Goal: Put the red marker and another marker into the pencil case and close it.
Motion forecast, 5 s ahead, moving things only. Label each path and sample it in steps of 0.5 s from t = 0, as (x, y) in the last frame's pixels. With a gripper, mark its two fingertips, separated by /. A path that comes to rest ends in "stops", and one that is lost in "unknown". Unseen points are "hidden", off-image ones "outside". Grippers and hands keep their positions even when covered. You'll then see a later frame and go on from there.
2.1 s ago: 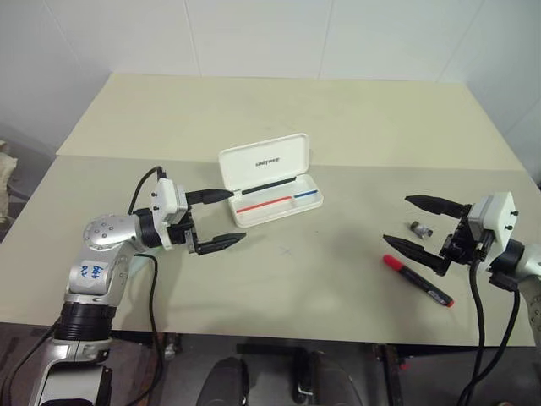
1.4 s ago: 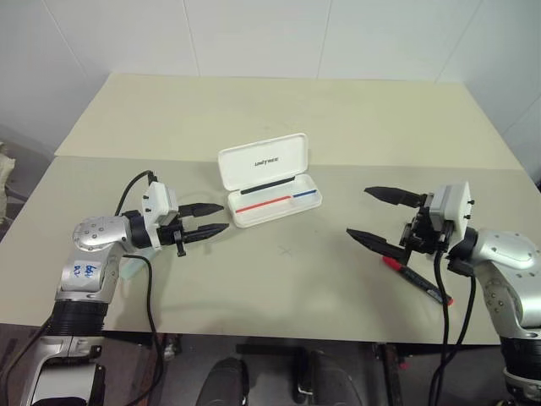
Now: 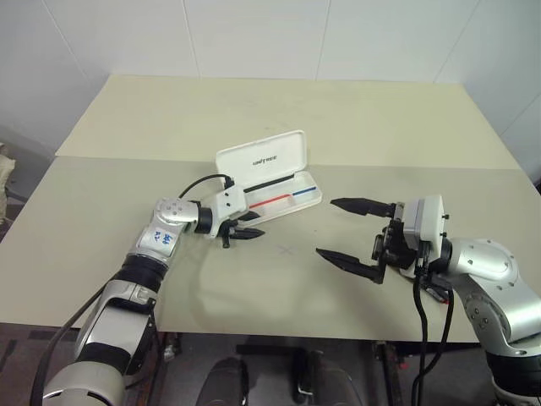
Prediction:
white pencil case: (269, 178) (273, 184) (285, 202) (297, 222) (297, 222) (297, 222) (297, 222) (297, 222) (295, 222) (290, 220) (289, 220)
black marker with red cap: (418, 280) (418, 280) (418, 280) (418, 280) (418, 280) (418, 280) (418, 280) (418, 280) (416, 276) (386, 255) (296, 226)
left gripper: (260, 216)/(265, 233) (259, 220)/(261, 229) (263, 238)/(265, 244) (272, 256)/(273, 267) (279, 238)/(279, 267) (254, 201)/(259, 238) (244, 205)/(245, 246) (234, 209)/(231, 253) (230, 208)/(226, 252) (221, 209)/(220, 252) (212, 205)/(214, 248)
right gripper: (330, 201)/(316, 250) (330, 196)/(317, 246) (340, 204)/(327, 253) (351, 214)/(339, 261) (351, 210)/(338, 257) (359, 218)/(346, 260) (385, 236)/(371, 272) (412, 254)/(396, 283) (408, 264)/(400, 279) (376, 247)/(372, 256) (286, 219)/(285, 231)

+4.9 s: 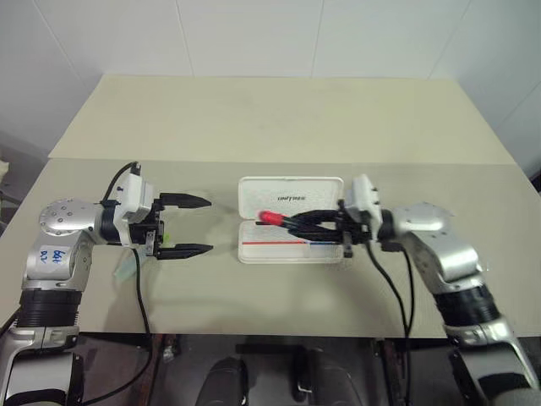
black marker with red cap: (298, 226) (284, 226) (283, 226) (279, 227) (282, 227) (284, 227) (289, 227) stops
highlighter with green cap: (142, 256) (138, 258) (137, 258) (137, 258) (137, 258) (139, 257) (147, 254) (163, 245) (197, 228) (238, 235) (279, 242)
left gripper: (212, 204)/(214, 247) (213, 207)/(217, 252) (216, 207)/(219, 252) (195, 211)/(208, 251) (121, 238)/(147, 267) (115, 257)/(143, 279) (131, 253)/(152, 268) (152, 247)/(164, 256) (185, 227)/(194, 241) (227, 230)/(233, 246) (270, 234)/(272, 251)
right gripper: (288, 218)/(287, 231) (276, 220)/(275, 232) (273, 211)/(275, 244) (290, 211)/(293, 256) (317, 209)/(314, 252) (321, 207)/(315, 250) (321, 212)/(314, 254) (322, 216)/(315, 258) (324, 216)/(317, 259) (339, 219)/(327, 262) (354, 222)/(338, 265)

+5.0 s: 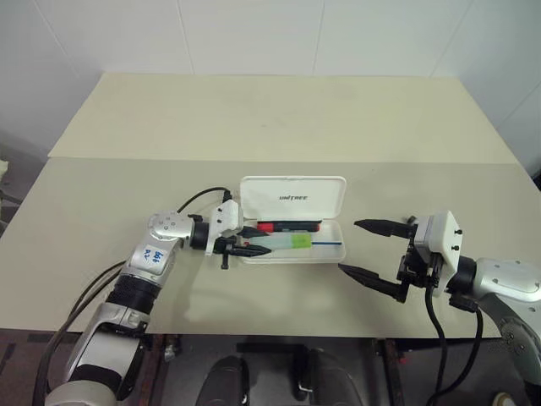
highlighter with green cap: (279, 242) (280, 245) (279, 255) stops
small grey eraser: (419, 227) (419, 227) (419, 227) (417, 225) (414, 223) (412, 221) (412, 220) (400, 215) (347, 236) (319, 244) (321, 247)
left gripper: (270, 234)/(272, 251) (271, 237)/(273, 253) (270, 233)/(271, 261) (267, 218)/(268, 261) (260, 203)/(259, 249) (255, 190)/(253, 240) (254, 189)/(252, 239) (251, 193)/(248, 244) (247, 209)/(244, 258) (245, 221)/(243, 268) (243, 220)/(243, 267)
right gripper: (354, 222)/(338, 265) (353, 223)/(336, 265) (353, 222)/(334, 264) (372, 216)/(353, 254) (406, 207)/(385, 236) (428, 200)/(404, 222) (407, 211)/(394, 227) (395, 210)/(389, 217) (341, 230)/(337, 241) (312, 238)/(311, 251) (313, 238)/(313, 253)

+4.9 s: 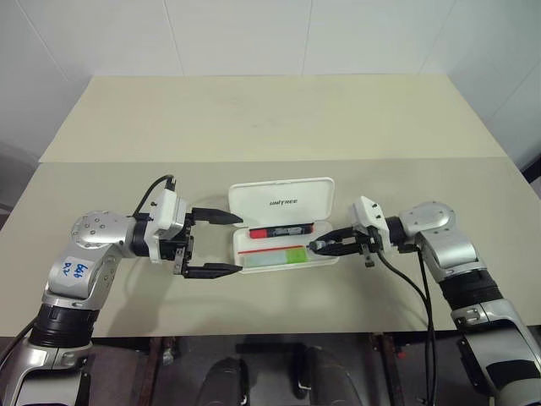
white pencil case: (286, 225) (286, 225) (286, 225) (286, 225) (286, 225) (286, 227) (291, 235) (296, 246) stops
small grey eraser: (321, 246) (322, 250) (322, 253) (322, 253) (322, 253) (323, 253) (326, 254) (330, 255) hidden hidden hidden
left gripper: (243, 221)/(243, 268) (243, 218)/(243, 264) (233, 210)/(235, 254) (211, 210)/(215, 235) (214, 209)/(215, 212) (231, 193)/(233, 197) (250, 200)/(252, 203) (263, 235)/(264, 238) (276, 249)/(277, 253) (281, 248)/(281, 251) (286, 246)/(286, 250)
right gripper: (314, 240)/(314, 252) (309, 230)/(313, 258) (319, 214)/(323, 256) (365, 198)/(360, 240) (368, 194)/(360, 236) (363, 195)/(355, 236) (360, 202)/(352, 243) (360, 204)/(350, 244) (360, 208)/(348, 248) (357, 207)/(345, 247) (354, 205)/(342, 246)

